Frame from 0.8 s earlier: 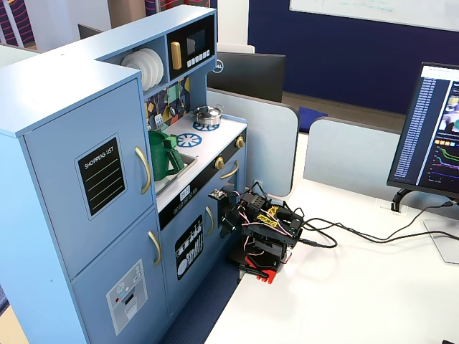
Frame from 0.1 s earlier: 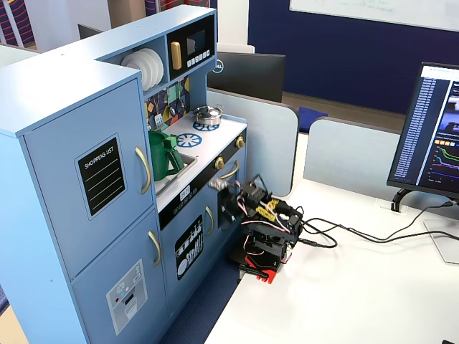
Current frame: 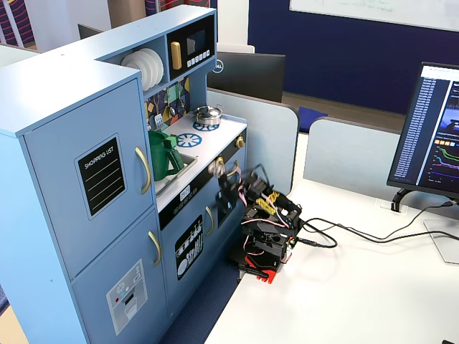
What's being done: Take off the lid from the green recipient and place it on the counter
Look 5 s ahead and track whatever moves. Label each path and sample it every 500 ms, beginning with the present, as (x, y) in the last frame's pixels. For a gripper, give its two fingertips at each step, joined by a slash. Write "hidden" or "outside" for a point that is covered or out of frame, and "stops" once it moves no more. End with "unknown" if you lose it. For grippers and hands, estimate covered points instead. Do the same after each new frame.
green lid: (158, 139) (158, 139) (158, 139) (158, 139) (158, 139) (158, 139) (156, 132) (169, 135) (183, 138) (196, 141) (193, 144)
black robot gripper: (217, 213)/(219, 210) (188, 161)/(202, 145) (172, 152)/(187, 137) (163, 148)/(178, 135) (159, 147)/(173, 135) (161, 145)/(167, 140) (160, 138)/(166, 133) (174, 140)/(180, 135) (187, 143)/(193, 138) (201, 145)/(207, 141) (196, 143)/(210, 138)

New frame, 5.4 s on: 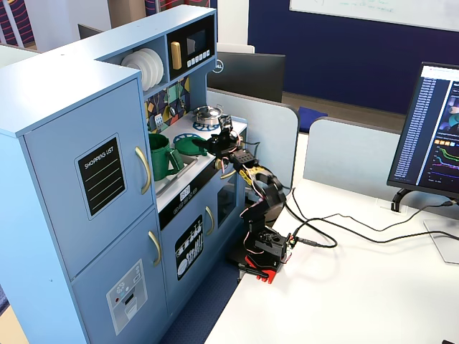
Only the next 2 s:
black robot gripper: (191, 140)/(212, 135) (201, 176)/(215, 175) (212, 221)/(218, 226) (216, 228)/(221, 230) (221, 236)/(223, 234)

